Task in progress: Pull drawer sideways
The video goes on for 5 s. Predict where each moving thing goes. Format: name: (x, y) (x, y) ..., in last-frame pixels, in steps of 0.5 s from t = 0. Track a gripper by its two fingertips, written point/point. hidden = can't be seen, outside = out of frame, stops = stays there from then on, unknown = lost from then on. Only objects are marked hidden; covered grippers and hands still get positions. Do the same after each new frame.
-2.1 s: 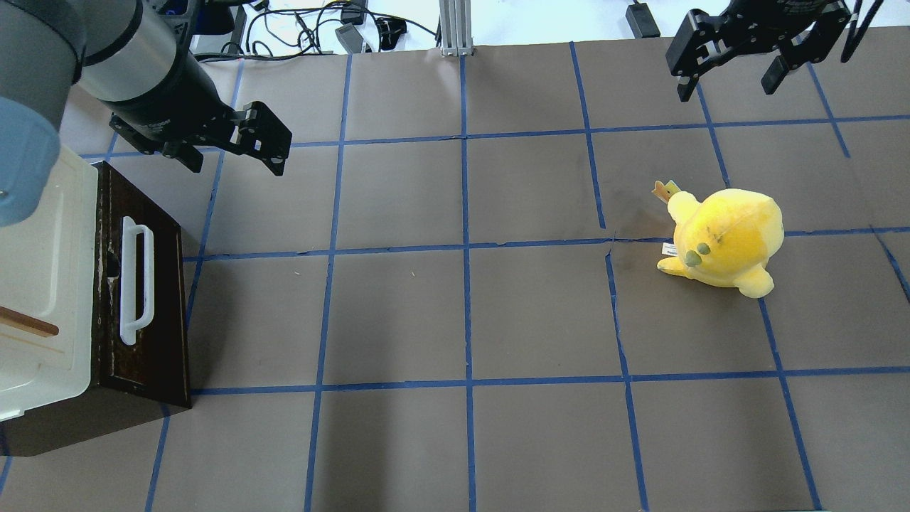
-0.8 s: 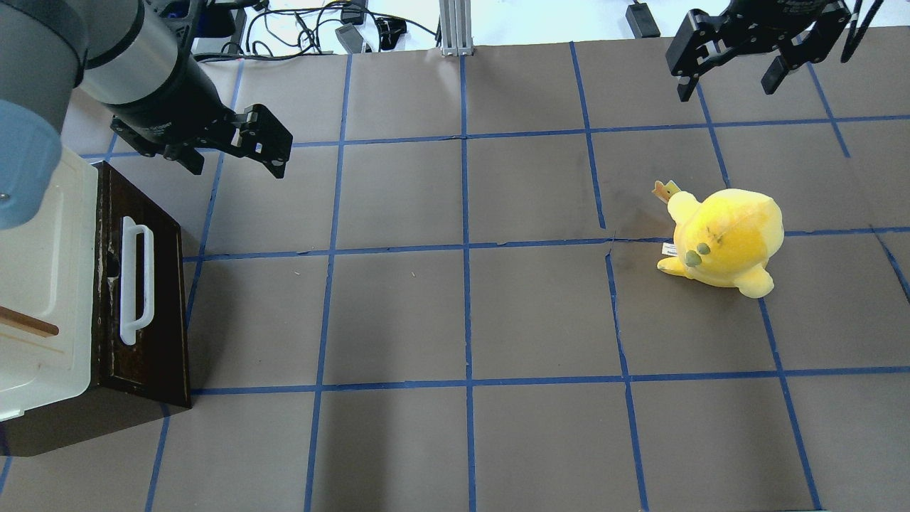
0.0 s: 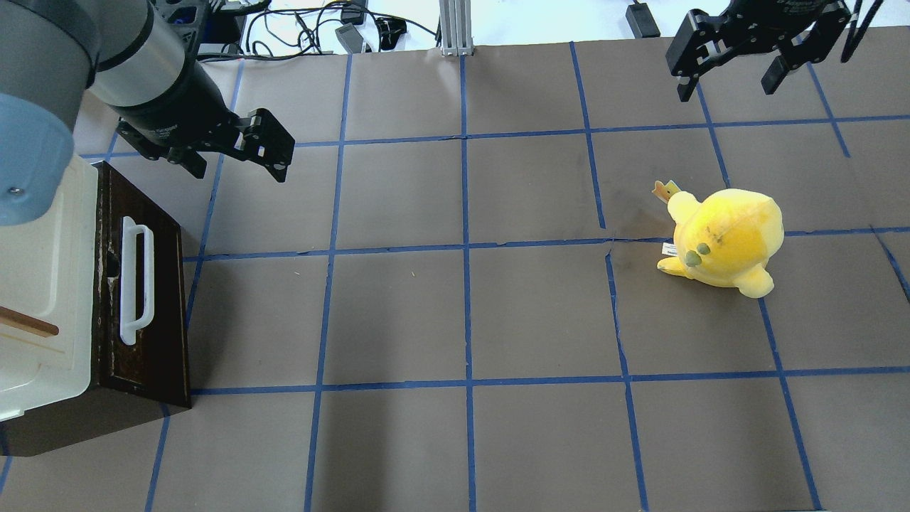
robot's left gripper: (207, 174)/(280, 177) (168, 216)/(241, 230) (131, 261)/(198, 287) (129, 252)/(185, 284) (141, 237)/(189, 273) (133, 224)/(177, 264) (133, 229)/(176, 270) (129, 237)/(174, 275) (131, 245)/(175, 281) (124, 249)/(167, 285) (120, 251)/(164, 287)

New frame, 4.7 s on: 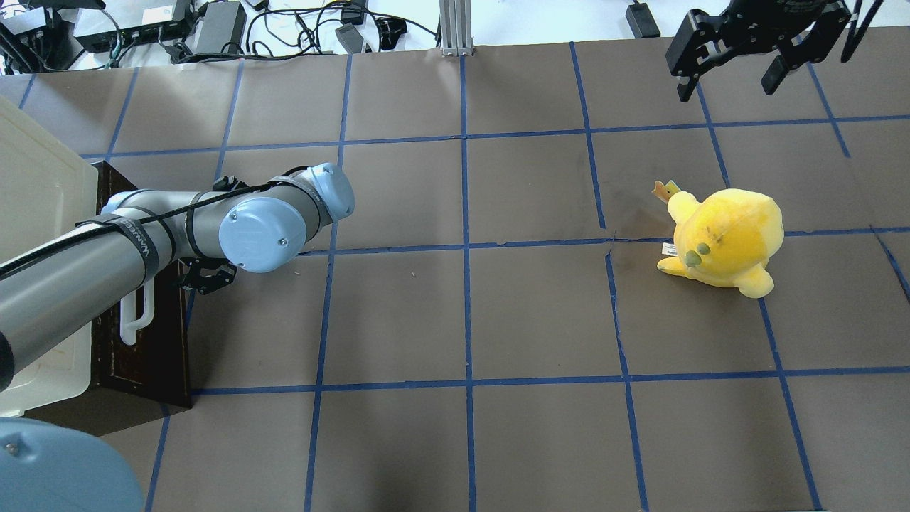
wooden drawer with white handle: (60, 290) (59, 290) (56, 290) (56, 290) (59, 289) (62, 288) (64, 288) (67, 287) (71, 287) (78, 285) (83, 284)
robot's left gripper: (121, 250)/(165, 286) (120, 252)/(162, 287) (129, 266)/(144, 278) (132, 267)/(145, 278) (136, 266)/(148, 277) (141, 265)/(153, 276) (143, 264)/(155, 275) (144, 264)/(156, 275) (148, 262)/(161, 273) (155, 259)/(167, 271) (160, 259)/(171, 270)

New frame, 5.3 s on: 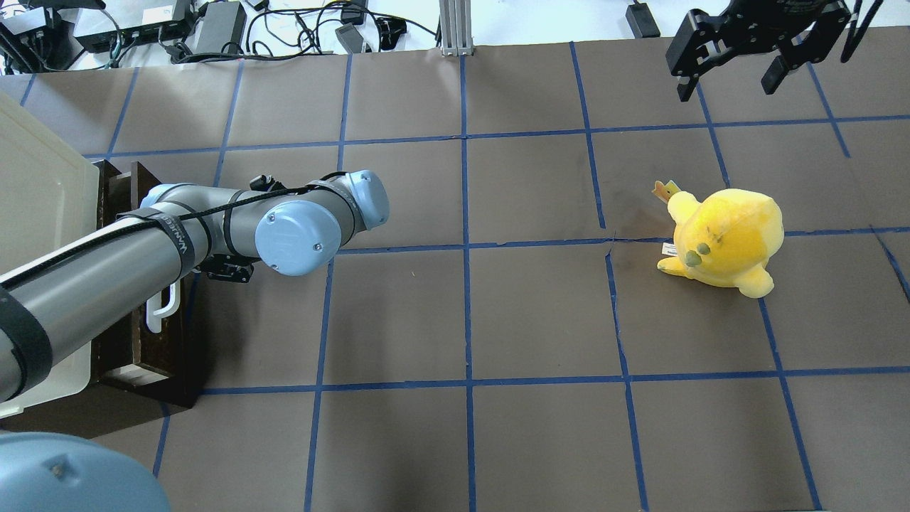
wooden drawer with white handle: (87, 283) (91, 282) (96, 280) (103, 279) (113, 276) (124, 274) (135, 272) (145, 270) (154, 268) (162, 267) (170, 268)
robot's left gripper: (164, 256)/(175, 268) (169, 254)/(180, 265) (174, 254)/(185, 265) (181, 250)/(192, 261) (190, 244)/(200, 256) (201, 241)/(211, 253) (212, 240)/(222, 252) (223, 235)/(234, 247) (234, 233)/(244, 245) (244, 230)/(254, 243) (243, 225)/(257, 244)

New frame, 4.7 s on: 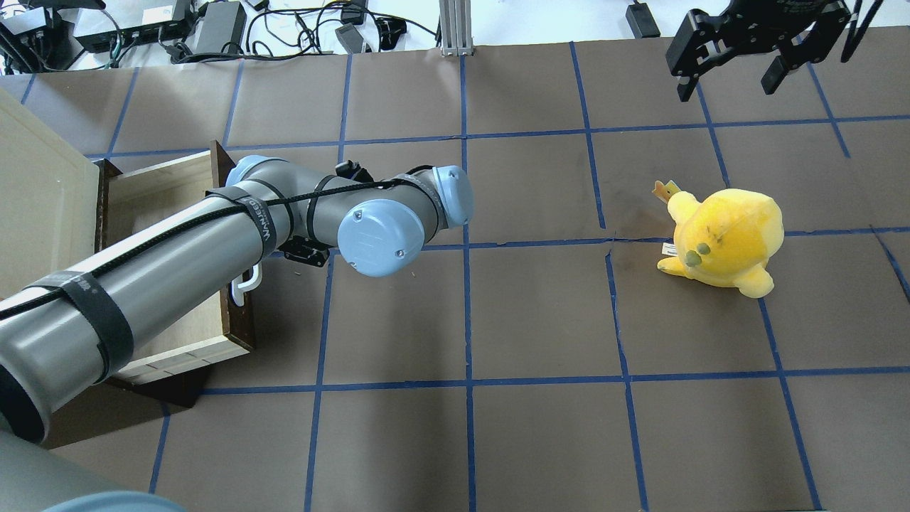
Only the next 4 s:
robot's left gripper: (245, 230)/(255, 243) (240, 215)/(266, 251) (238, 208)/(272, 254) (237, 186)/(277, 234) (226, 164)/(279, 212) (227, 173)/(297, 209) (263, 180)/(335, 192) (275, 163)/(347, 160) (273, 164)/(345, 157)

